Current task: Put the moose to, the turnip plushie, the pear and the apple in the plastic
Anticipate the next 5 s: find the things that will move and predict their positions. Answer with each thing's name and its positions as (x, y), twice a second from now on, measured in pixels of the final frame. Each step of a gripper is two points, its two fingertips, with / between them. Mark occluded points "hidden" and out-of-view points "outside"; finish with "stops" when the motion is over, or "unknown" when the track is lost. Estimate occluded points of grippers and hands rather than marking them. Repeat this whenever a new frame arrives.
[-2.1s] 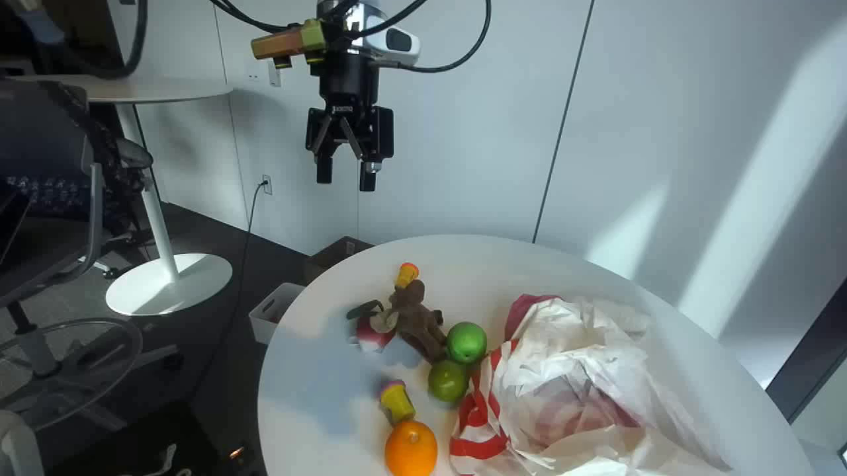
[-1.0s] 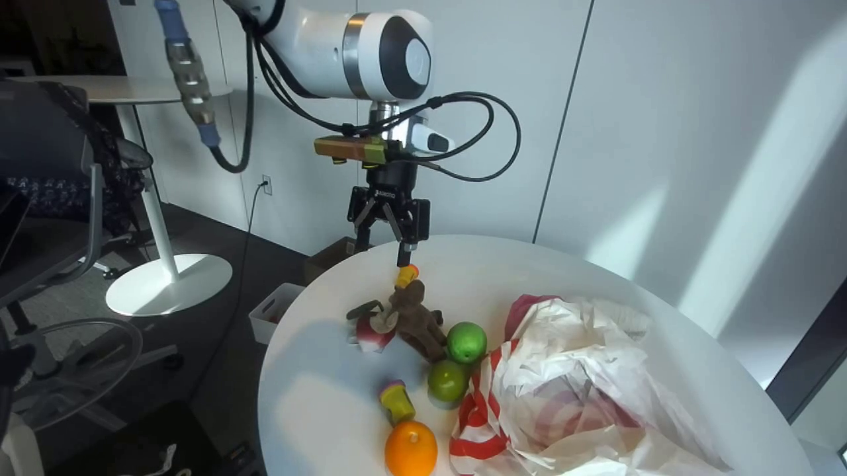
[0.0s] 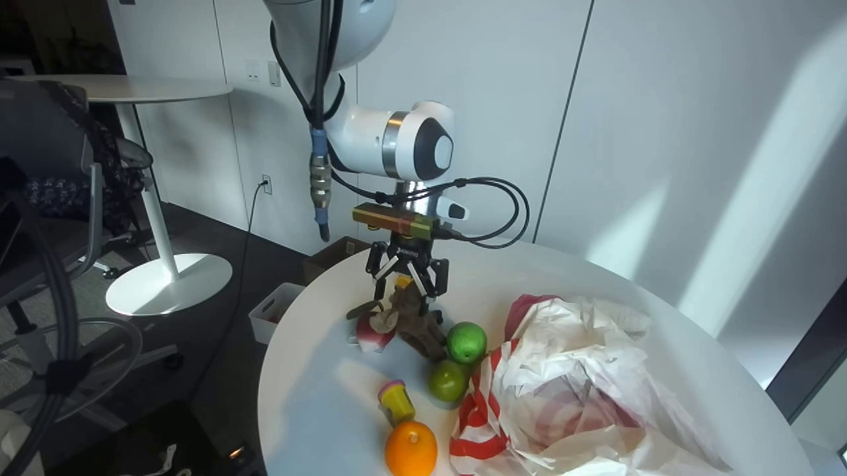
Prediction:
brown moose plush toy: (413, 321) (414, 322) (420, 312) (435, 287) (487, 251) (513, 302) (533, 364) (555, 371) (560, 371) (556, 373) (550, 374)
bright green apple: (466, 342) (466, 342) (471, 339) (482, 331) (484, 320) stops
gripper: (422, 314)/(381, 300) (419, 312)/(396, 306) (415, 309)/(406, 307) (434, 267)/(425, 265) (475, 229)/(466, 225) (489, 266)/(481, 261) (510, 322)/(502, 315) (539, 336)/(530, 331) (549, 336)/(540, 331) (542, 333)/(534, 327) (545, 348)/(536, 340)

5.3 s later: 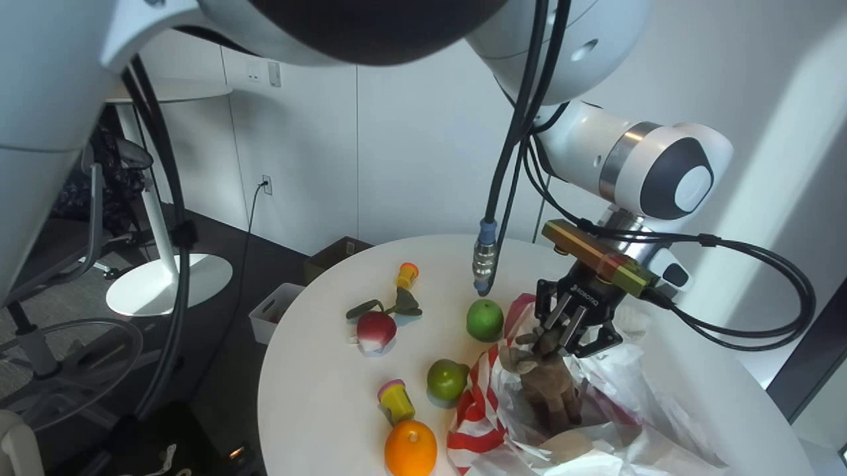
brown moose plush toy: (547, 376) (547, 380) (532, 390) stops
red turnip plushie with green leaves: (379, 325) (379, 325) (379, 325) (379, 325) (379, 325) (379, 325) (379, 325) (379, 325) (379, 326) (384, 321) (413, 294)
gripper: (547, 365)/(537, 356) (570, 373)/(540, 347) (578, 302)/(524, 281) (486, 273)/(439, 263) (426, 282)/(380, 279) (412, 280)/(367, 279) (414, 302)/(371, 299) (404, 324)/(362, 318) (395, 339)/(356, 334) (385, 342)/(368, 339) (403, 313)/(394, 312)

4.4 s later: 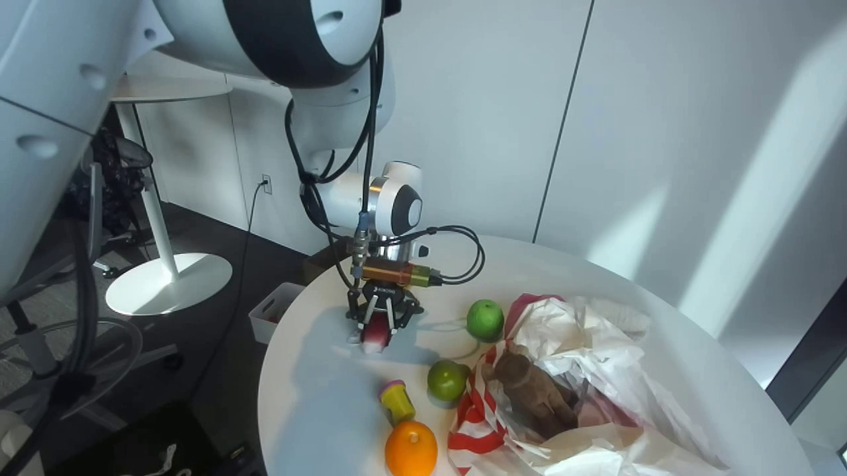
red turnip plushie with green leaves: (379, 327) (407, 299) (446, 278) (506, 283) (555, 309) (582, 356) (582, 384) stops
gripper: (386, 343)/(365, 339) (396, 322)/(387, 320) (436, 289)/(427, 286) (484, 294)/(474, 289) (543, 307)/(534, 298) (565, 356)/(557, 347) (563, 398)/(556, 389) (553, 391)/(546, 384) (562, 405)/(554, 395) (565, 409)/(543, 381) (568, 380)/(535, 346)

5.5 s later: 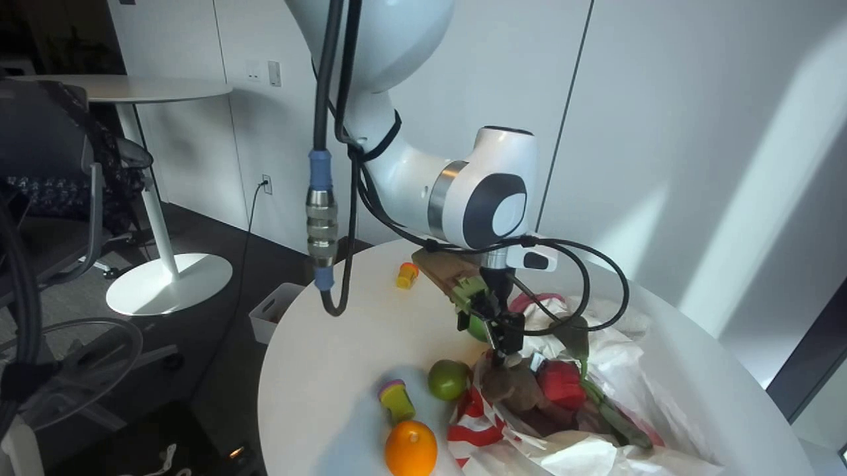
dark green pear: (449, 381) (449, 381) (449, 381) (448, 380) (445, 371) (458, 351) (519, 330) (571, 382) (587, 400) (593, 409) (598, 419)
gripper: (497, 363)/(464, 331) (445, 370)/(412, 339) (446, 380)/(413, 351) (463, 389)/(431, 358) (457, 392)/(433, 369) (463, 364)/(438, 342) (539, 343)/(512, 317) (598, 412)/(574, 377) (604, 420)/(582, 380) (592, 393)/(573, 353) (534, 355)/(513, 320)

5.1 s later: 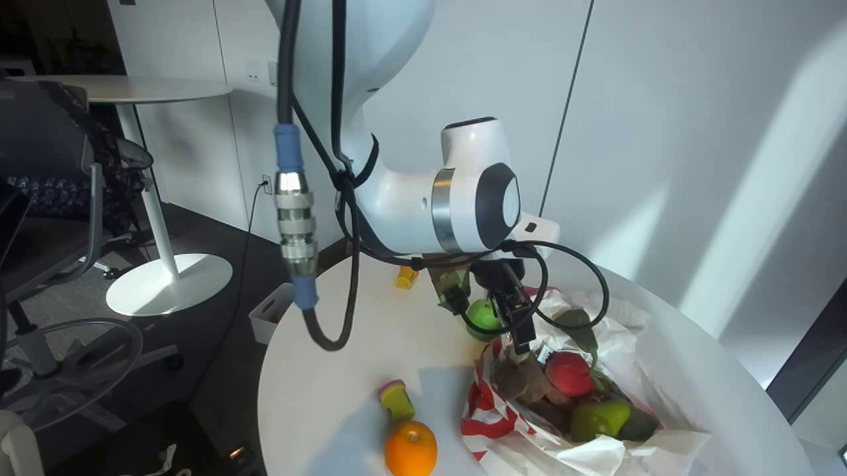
bright green apple: (484, 320) (484, 320) (484, 320) (484, 320) (484, 320) (481, 318) (494, 326) (521, 342) (549, 358) (563, 369) (572, 377)
gripper: (522, 350)/(501, 316) (469, 330)/(443, 302) (478, 326)/(450, 304) (488, 324)/(462, 302) (497, 326)/(471, 305) (499, 327)/(477, 309) (493, 316)/(470, 296) (529, 316)/(505, 291) (562, 362)/(540, 327) (582, 402)/(563, 363) (581, 399)/(562, 355)

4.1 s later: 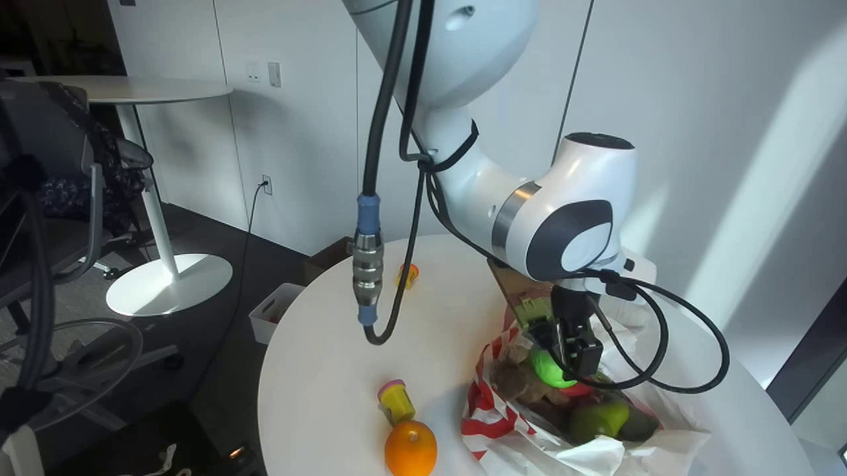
bright green apple: (556, 362) (565, 371) (575, 379) (581, 388) (573, 399) (566, 409) (561, 415) stops
gripper: (567, 376)/(546, 339) (585, 406)/(567, 366) (581, 394)/(562, 350) (611, 368)/(588, 328) (589, 356)/(568, 319) (535, 348)/(507, 316) (480, 335)/(448, 314) (492, 350)/(457, 330) (500, 351)/(465, 332) (508, 358)/(474, 340) (499, 357)/(484, 349)

